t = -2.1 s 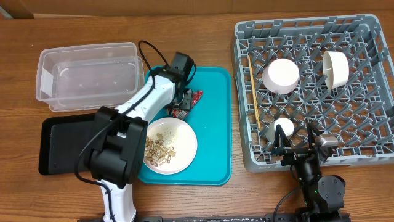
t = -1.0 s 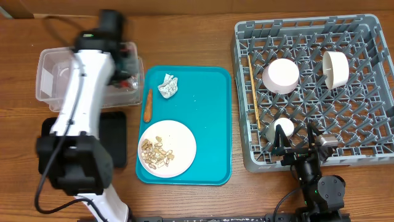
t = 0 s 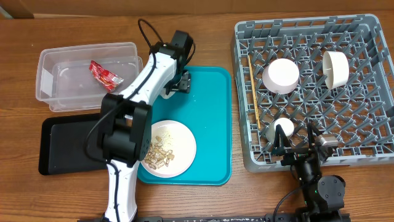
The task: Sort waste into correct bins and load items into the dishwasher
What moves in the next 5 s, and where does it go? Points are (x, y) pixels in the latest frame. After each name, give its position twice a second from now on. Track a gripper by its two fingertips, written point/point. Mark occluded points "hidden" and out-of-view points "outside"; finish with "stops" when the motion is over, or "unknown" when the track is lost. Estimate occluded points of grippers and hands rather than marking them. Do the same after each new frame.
crumpled white napkin: (167, 86) (160, 89) (101, 74) (95, 76) (88, 78) (85, 79) (85, 79) (85, 79) (85, 79) hidden (85, 79)
orange carrot: hidden (148, 105) (148, 105) (148, 105) (148, 105) (148, 105) hidden hidden hidden hidden (103, 154)
robot's left gripper: (160, 87)/(180, 89) (164, 84)/(170, 84) (98, 61)/(125, 52) (149, 82)/(172, 83) (146, 114)/(165, 114) (146, 115)/(162, 113) (155, 112)/(167, 111) (157, 108)/(163, 108) (134, 107)/(141, 105) (97, 137)/(103, 132) (101, 141)/(115, 128)

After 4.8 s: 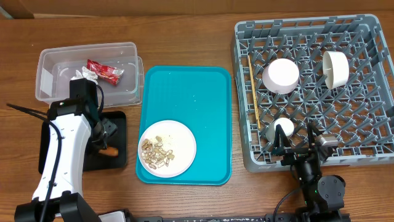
orange carrot: (102, 150) (105, 159) stops
white plate: (167, 149) (167, 149) (167, 149) (168, 147) (170, 138) (172, 130) (149, 126) (121, 123) (110, 128) (101, 123) (93, 121)
peanut shells and rice scraps: (157, 153) (157, 153) hidden hidden hidden (161, 127) (142, 134) (118, 138) (106, 149) (106, 146) (106, 145)
robot's left gripper: (98, 149)/(107, 138) (139, 118)/(160, 113) (185, 142)/(200, 148) (192, 145)/(199, 148) (193, 145)/(194, 145) (197, 137)/(198, 137) (174, 117)/(174, 117) (140, 106)/(140, 106) (120, 119)/(121, 119) (100, 121)/(100, 121) (93, 124)/(93, 124)

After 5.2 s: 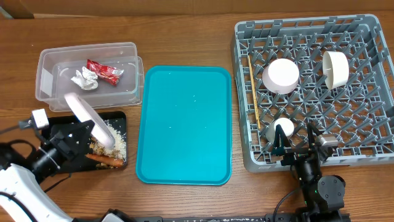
white plate: (90, 120) (166, 55) (233, 50) (247, 81) (259, 84) stops
robot's left gripper: (93, 120)/(93, 120) (164, 46)/(164, 47) (248, 57)/(248, 57) (244, 64)/(250, 63) (214, 79)/(229, 71) (147, 108)/(179, 108) (115, 134)/(153, 136) (111, 120)/(147, 127) (121, 134)/(154, 141) stops

